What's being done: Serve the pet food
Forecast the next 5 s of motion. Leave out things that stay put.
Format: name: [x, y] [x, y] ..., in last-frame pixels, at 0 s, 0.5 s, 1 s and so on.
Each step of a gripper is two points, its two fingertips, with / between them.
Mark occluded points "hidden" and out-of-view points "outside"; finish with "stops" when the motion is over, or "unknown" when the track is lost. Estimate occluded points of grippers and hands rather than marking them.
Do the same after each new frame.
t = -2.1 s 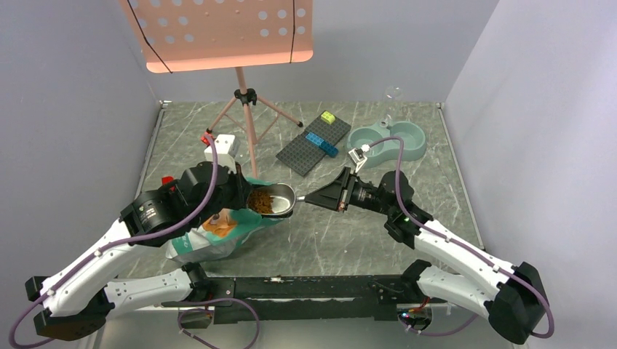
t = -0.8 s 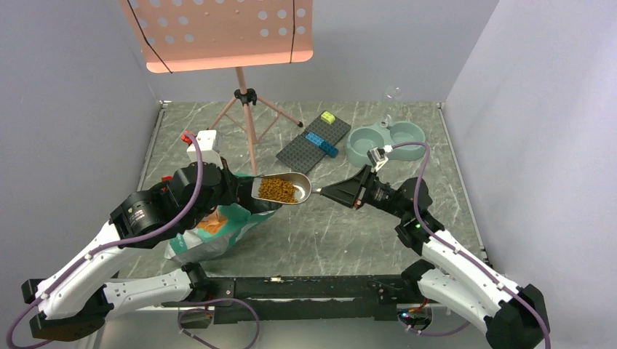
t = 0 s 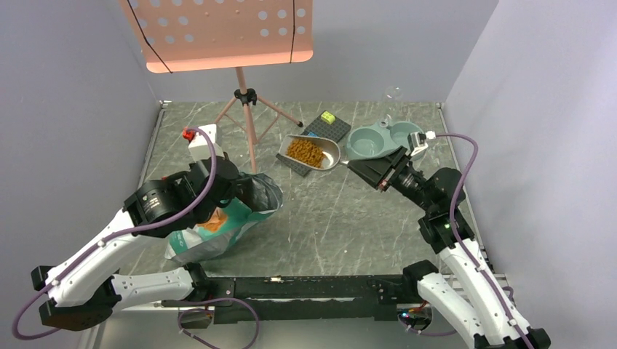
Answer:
green pet food bag: [223, 221] [219, 221] [216, 223] [215, 224] [218, 224] [230, 222] [232, 222] [233, 221] stops
metal scoop: [317, 154] [364, 140] [386, 141] [387, 145] [391, 143] [387, 142] [387, 138] [388, 139] [371, 141] [337, 156] [301, 179]
robot's left gripper: [233, 175]/[233, 175] [225, 180]/[225, 180] [220, 187]/[220, 187] [219, 188]/[219, 188] [228, 186]/[228, 186] [248, 185]/[248, 185] [243, 185]/[243, 185] [245, 184]/[245, 184] [253, 181]/[253, 181] [252, 176]/[252, 176] [255, 176]/[255, 176]
robot's right gripper: [350, 161]/[350, 163] [391, 137]/[392, 140] [404, 149]/[405, 153] [405, 151]/[406, 154] [407, 146]/[409, 149] [400, 145]/[403, 148] [391, 137]/[396, 139] [388, 131]/[393, 132] [398, 134]/[402, 136] [362, 158]/[364, 159] [328, 180]/[331, 180]

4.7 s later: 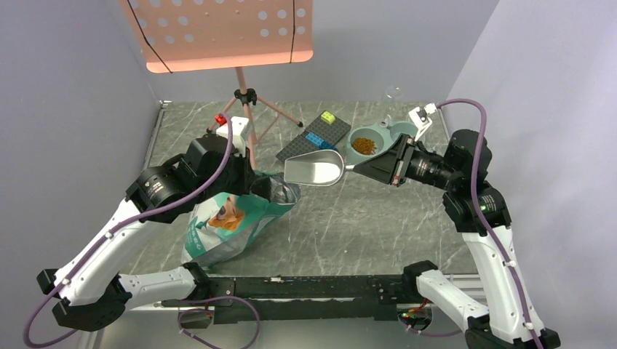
green pet food bag: [238, 220] [237, 220] [238, 220] [238, 220] [235, 221] [235, 220] [236, 220] [237, 220] [232, 222] [223, 226] [218, 226]
metal scoop: [322, 168] [286, 187] [289, 179] [293, 175] [297, 181] [293, 179] [279, 183] [269, 189] hidden hidden [265, 198]
robot's left gripper: [255, 176]/[255, 176] [253, 176]/[253, 176] [253, 176]/[253, 176] [254, 177]/[254, 177] [252, 177]/[252, 177] [251, 177]/[251, 177] [251, 176]/[251, 176] [257, 177]/[257, 177] [266, 180]/[266, 180] [260, 185]/[260, 185] [241, 182]/[241, 182]
robot's right gripper: [354, 167]/[356, 167] [314, 182]/[317, 181] [315, 167]/[319, 168] [319, 165]/[323, 165] [317, 173]/[322, 173] [319, 162]/[323, 164] [310, 164]/[314, 166] [288, 185]/[294, 184] [260, 199]/[265, 197] [254, 203]/[258, 203] [279, 195]/[281, 196]

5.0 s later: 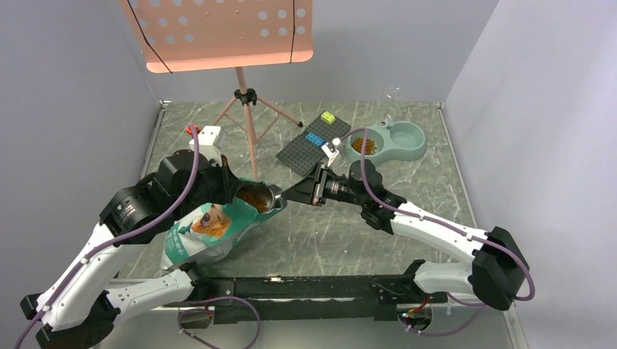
green pet food bag: [218, 226] [217, 225] [218, 224] [220, 223] [220, 222] [220, 221] [220, 217] [235, 220] [254, 224] stops
metal scoop: [265, 198] [269, 197] [273, 191] [276, 186] [284, 185] [292, 177] [321, 156] [377, 141] [411, 141] [418, 143] [416, 140]
robot's left gripper: [241, 182]/[241, 182] [241, 180]/[241, 180] [244, 178]/[244, 178] [246, 177]/[246, 177] [245, 175]/[245, 175] [241, 169]/[241, 169] [237, 163]/[237, 163] [240, 159]/[240, 159] [257, 162]/[257, 162] [278, 177]/[278, 177] [272, 179]/[272, 179]
robot's right gripper: [282, 194]/[284, 195] [292, 190]/[294, 191] [303, 185]/[304, 187] [306, 184]/[307, 186] [305, 184]/[306, 185] [322, 175]/[322, 177] [354, 160]/[353, 162] [402, 147]/[402, 150] [427, 152]/[427, 155] [450, 156]/[449, 160] [451, 147]/[452, 151]

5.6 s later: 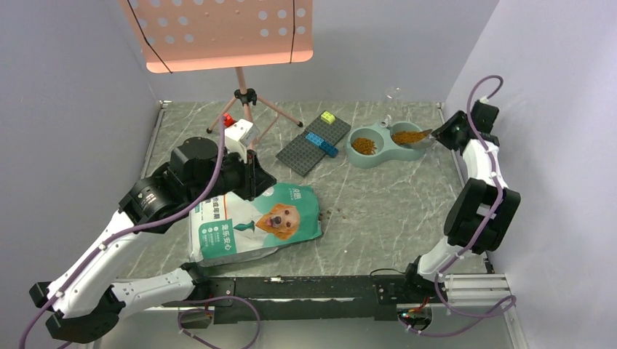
green pet food bag: [254, 224] [254, 224] [254, 224] [254, 224] [254, 224] [254, 224] [253, 223] [250, 221] [250, 212] [249, 204] [246, 205]
metal scoop: [414, 137] [425, 137] [439, 138] [423, 170] [410, 198] [413, 205] stops
robot's left gripper: [273, 178]/[276, 180] [273, 176]/[283, 181] [282, 183]/[299, 192] [297, 190]/[315, 201] [280, 186]/[299, 197] [271, 180]/[291, 191] [264, 176]/[283, 186] [259, 176]/[278, 186] [243, 166]/[262, 172] [201, 173]/[222, 174] [189, 168]/[216, 165]
robot's right gripper: [433, 134]/[437, 138] [424, 125]/[429, 127] [441, 127]/[446, 130] [416, 188]/[420, 192] [425, 191]/[444, 215] [393, 181]/[418, 197] [301, 203]/[314, 208] [289, 203]/[289, 203] [277, 177]/[277, 177] [223, 165]/[223, 165] [221, 169]/[221, 169]

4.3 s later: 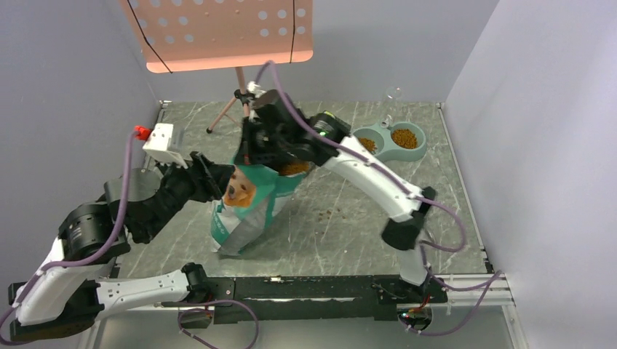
green pet food bag: [253, 203] [245, 204] [248, 205] [269, 212] [286, 218] [286, 213] [284, 209] [282, 205] [280, 202] [276, 200] [273, 198]
robot's left gripper: [215, 164]/[235, 166] [190, 181]/[216, 180] [193, 181]/[217, 180] [209, 172]/[227, 173] [229, 172]/[249, 176] [251, 184]/[272, 198] [269, 174]/[289, 191] [274, 173]/[274, 173] [263, 175]/[263, 175] [254, 178]/[254, 178] [245, 170]/[255, 176]
robot's right gripper: [236, 161]/[236, 161] [221, 166]/[221, 166] [226, 163]/[226, 163] [255, 173]/[255, 173] [266, 173]/[266, 173] [262, 151]/[262, 151] [261, 148]/[261, 148] [253, 148]/[253, 148] [247, 144]/[258, 144] [242, 145]/[242, 145] [238, 142]/[238, 142]

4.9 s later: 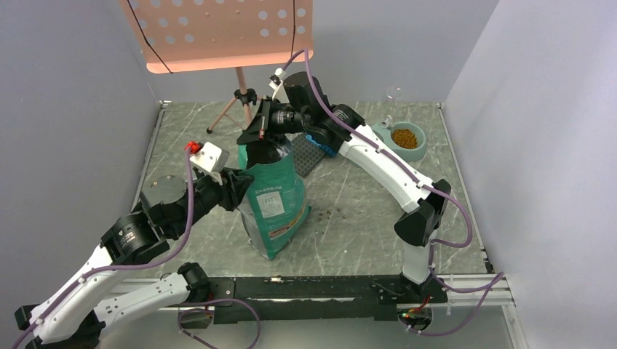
green pet food bag: [273, 198] [274, 197] [273, 197] [271, 197] [269, 200] [273, 200] [283, 197] stops
robot's left gripper: [245, 171]/[254, 177] [254, 173]/[254, 173] [249, 183]/[249, 183] [243, 189]/[243, 189] [234, 192]/[234, 192] [237, 186]/[237, 186] [250, 173]/[250, 173] [251, 170]/[251, 170] [250, 171]/[250, 171] [249, 178]/[250, 179] [270, 160]/[287, 178]
robot's right gripper: [238, 142]/[238, 142] [237, 134]/[248, 137] [302, 137]/[315, 127] [287, 157]/[287, 142] [274, 164]/[272, 160] [301, 158]/[301, 158] [324, 165]/[324, 165] [318, 160]/[328, 142] [305, 163]/[306, 152] [314, 162]/[314, 162] [313, 160]/[313, 160]

